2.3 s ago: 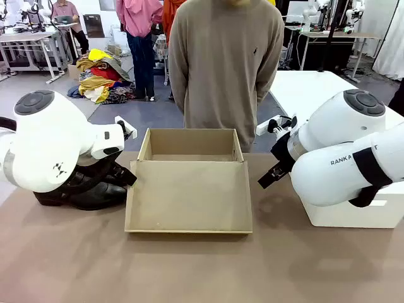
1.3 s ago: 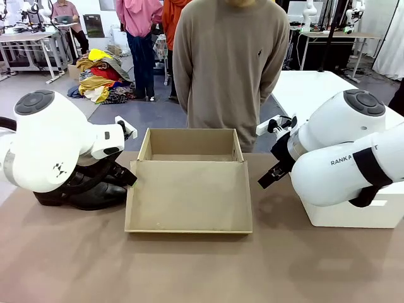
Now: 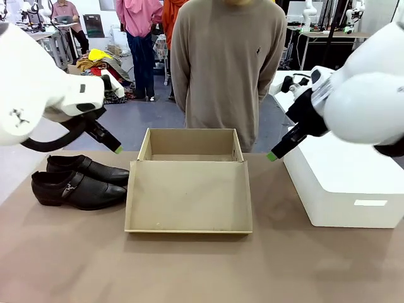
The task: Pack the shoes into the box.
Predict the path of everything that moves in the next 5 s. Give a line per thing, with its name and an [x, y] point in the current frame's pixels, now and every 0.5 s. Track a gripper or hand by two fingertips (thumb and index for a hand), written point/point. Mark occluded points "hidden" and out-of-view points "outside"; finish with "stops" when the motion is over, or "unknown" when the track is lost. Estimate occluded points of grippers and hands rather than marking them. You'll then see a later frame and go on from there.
white tissue paper sheet: hidden hidden hidden hidden hidden hidden [317, 90] [283, 62] [223, 58] [189, 84] [190, 121]
hand on the left: outside outside outside outside outside outside [272, 83]/[276, 95] [254, 44]/[259, 52] [222, 26]/[227, 33] [206, 57]/[211, 68] [205, 100]/[208, 114]
hand on the right: outside outside [256, 147]/[258, 150] [275, 110]/[282, 118] [347, 147]/[362, 145] [336, 80]/[346, 86] [316, 16]/[321, 29] [285, 2]/[291, 4] [236, 59]/[226, 72] [219, 112]/[199, 128] [220, 136]/[207, 146]
robot's left gripper: [119, 150]/[100, 133] [93, 147]/[82, 128] [83, 143]/[78, 125] [83, 143]/[78, 125] [83, 143]/[77, 125] [83, 143]/[77, 125] [83, 143]/[77, 125] [83, 143]/[77, 125] [83, 143]/[77, 125] [83, 143]/[77, 125] [79, 142]/[76, 123]
robot's right gripper: [288, 142]/[271, 157] [304, 133]/[297, 151] [308, 132]/[304, 149] [308, 134]/[304, 151] [309, 134]/[304, 151] [309, 134]/[304, 150] [309, 128]/[305, 143] stops

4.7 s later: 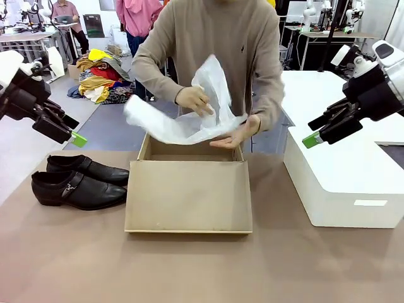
white tissue paper sheet: [191, 113] [190, 127] [190, 149] [190, 160] [194, 161] [194, 151] [193, 152] [191, 155] [190, 164] [190, 171] [190, 172]
hand on the left: [208, 100]/[213, 114] [203, 101]/[205, 115] [177, 114]/[176, 126] [170, 134]/[164, 142] [185, 151]/[176, 161] [174, 144]/[164, 159] [163, 137]/[158, 144] [157, 141]/[139, 148] [141, 191]/[133, 189] [150, 199]/[138, 210] [172, 198]/[161, 215]
hand on the right: [232, 131]/[210, 143] [212, 139]/[204, 147] [222, 154]/[231, 157] [220, 154]/[237, 160] [200, 156]/[208, 163] [204, 158]/[211, 166] [206, 149]/[215, 159] [232, 165]/[252, 177] [237, 191]/[244, 195] [222, 218]/[237, 222] [207, 148]/[215, 163]
robot's left gripper: [83, 143]/[77, 125] [72, 142]/[73, 122] [57, 138]/[70, 120] [53, 138]/[68, 121] [55, 137]/[70, 120] [55, 137]/[68, 120] [55, 146]/[65, 129] [60, 155]/[69, 140] [62, 158]/[71, 143] stops

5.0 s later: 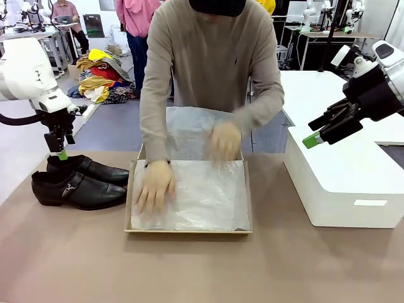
black leather shoe: [86, 172] [86, 172] [86, 172] [86, 172] [86, 172] [86, 173] [83, 169] [74, 141] [83, 119] [109, 114] [116, 116]
white tissue paper sheet: [190, 172] [190, 177] [189, 182] stops
hand on the left: [172, 198]/[161, 215] [178, 172]/[169, 183] [183, 146]/[177, 152] [189, 132]/[184, 138] [194, 118]/[191, 124] [186, 127]/[181, 131] outside outside outside outside outside
hand on the right: [207, 148]/[215, 163] [202, 143]/[208, 155] [196, 138]/[201, 147] [228, 134]/[232, 140] [259, 129]/[263, 133] [254, 144]/[257, 149] outside outside outside outside outside
robot's left gripper: [64, 158]/[73, 143] [65, 161]/[74, 146] [66, 166]/[75, 152] [68, 169]/[77, 156] [70, 171]/[77, 162] [73, 168]/[75, 166] [71, 163]/[71, 163] [62, 136]/[62, 136] [67, 111]/[67, 111] [97, 107]/[97, 106] [101, 111]/[101, 111]

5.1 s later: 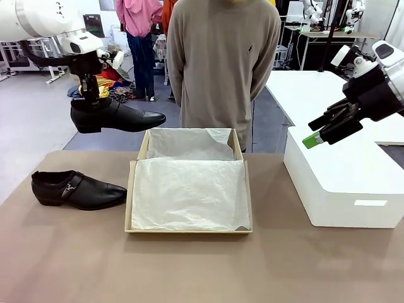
black leather shoe: [116, 117] [129, 114] [148, 113] [171, 122] [182, 131] [186, 138] [189, 145] [189, 150] [188, 155] [188, 160] [187, 161]
robot's left gripper: [100, 111]/[100, 110] [102, 110]/[102, 109] [131, 106]/[131, 105] [156, 114]/[156, 114] [167, 123]/[167, 122] [170, 130]/[170, 129] [174, 136]/[174, 135] [175, 143]/[175, 143] [173, 149]/[173, 149] [171, 150]/[171, 149] [167, 143]/[167, 135]

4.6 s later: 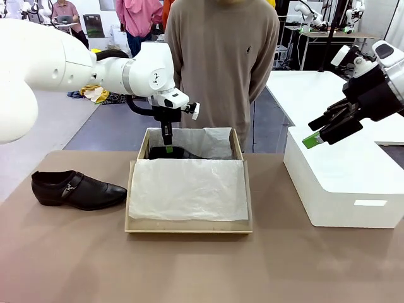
black leather shoe: [187, 161] [187, 161] [187, 160] [187, 160] [187, 160] [187, 160] [187, 160] [188, 153] [190, 150] stops
hand on the left: outside outside outside [177, 127]/[172, 136] [182, 129]/[177, 138] [183, 119]/[178, 127] [172, 135]/[169, 145] [172, 140]/[169, 154] [175, 136]/[174, 151] [170, 132]/[167, 143] [163, 127]/[157, 135]
hand on the right: outside outside outside [252, 150]/[259, 155] [239, 139]/[241, 150] [216, 129]/[218, 140] [195, 146]/[200, 155] [196, 159]/[203, 165] [199, 155]/[200, 160] [207, 144]/[211, 149] [217, 132]/[225, 136]
robot's left gripper: [171, 151]/[171, 148] [165, 138]/[165, 130] [149, 121]/[150, 109] [156, 128]/[156, 116] [155, 127]/[156, 115] [136, 119]/[139, 106] [99, 118]/[106, 104] [82, 128]/[93, 113] [83, 128]/[94, 113] [83, 128]/[94, 113] [80, 129]/[91, 114]

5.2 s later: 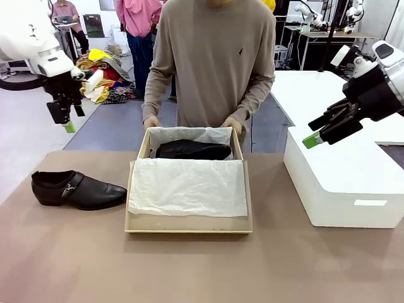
hand on the left: [160, 126]/[153, 131] [154, 127]/[150, 136] [184, 136]/[173, 153] [187, 144]/[174, 161] [182, 108]/[173, 128] [186, 120]/[181, 128] outside outside outside outside outside
hand on the right: [221, 127]/[231, 131] [213, 118]/[228, 134] [196, 135]/[197, 150] [193, 149]/[203, 160] [210, 119]/[217, 137] [251, 126]/[255, 134] outside outside outside outside outside
robot's left gripper: [71, 132]/[81, 117] [50, 149]/[61, 131] [50, 164]/[62, 146] [51, 165]/[63, 147] [52, 166]/[64, 148] [54, 177]/[66, 161] [53, 183]/[64, 167] [54, 185]/[65, 170] [55, 189]/[66, 174] [60, 190]/[67, 181] [62, 187]/[64, 185]

